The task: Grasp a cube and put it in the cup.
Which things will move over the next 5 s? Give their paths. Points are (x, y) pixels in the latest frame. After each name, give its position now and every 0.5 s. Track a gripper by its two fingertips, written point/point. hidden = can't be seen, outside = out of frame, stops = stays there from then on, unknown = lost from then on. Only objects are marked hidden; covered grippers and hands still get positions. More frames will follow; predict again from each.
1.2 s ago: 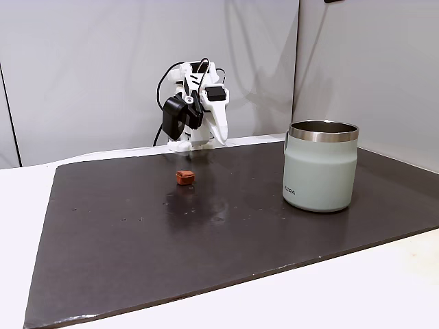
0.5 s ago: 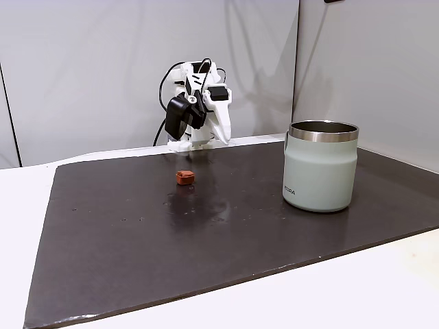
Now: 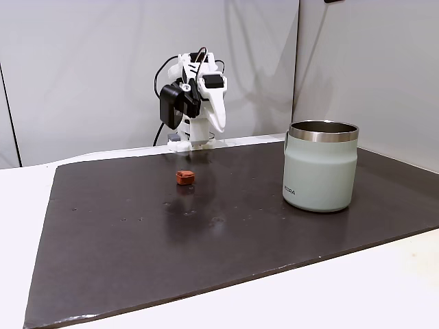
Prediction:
small red-brown cube: (185, 178) (185, 178) (185, 178) (185, 178) (185, 178) (185, 178) (184, 178) (184, 178) (184, 178) (184, 178) (189, 154)
white robot gripper: (222, 131)/(220, 132) (207, 112)/(206, 113) (185, 104)/(185, 105) (183, 128)/(183, 127) (182, 150)/(182, 145) (187, 158)/(183, 152) (191, 166)/(184, 159) (190, 173)/(184, 165) (189, 179)/(183, 171) (189, 184)/(183, 176) (194, 161)/(188, 154)

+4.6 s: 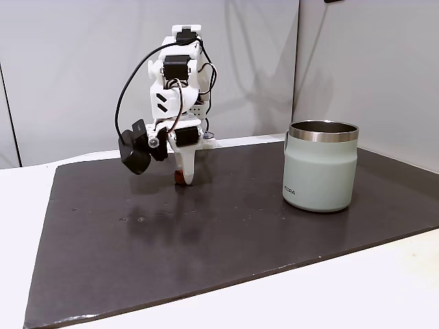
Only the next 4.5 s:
small red-brown cube: (183, 178) (190, 149) (194, 113) (215, 93) (254, 91) (293, 94) (320, 98) (327, 103) hidden hidden
white robot gripper: (189, 184)/(183, 177) (195, 155)/(189, 148) (200, 117)/(193, 113) (222, 97)/(214, 95) (262, 94)/(251, 93) (303, 94)/(288, 98) (331, 97)/(314, 104) (342, 101)/(323, 109) (352, 97)/(329, 111) (359, 95)/(334, 112)

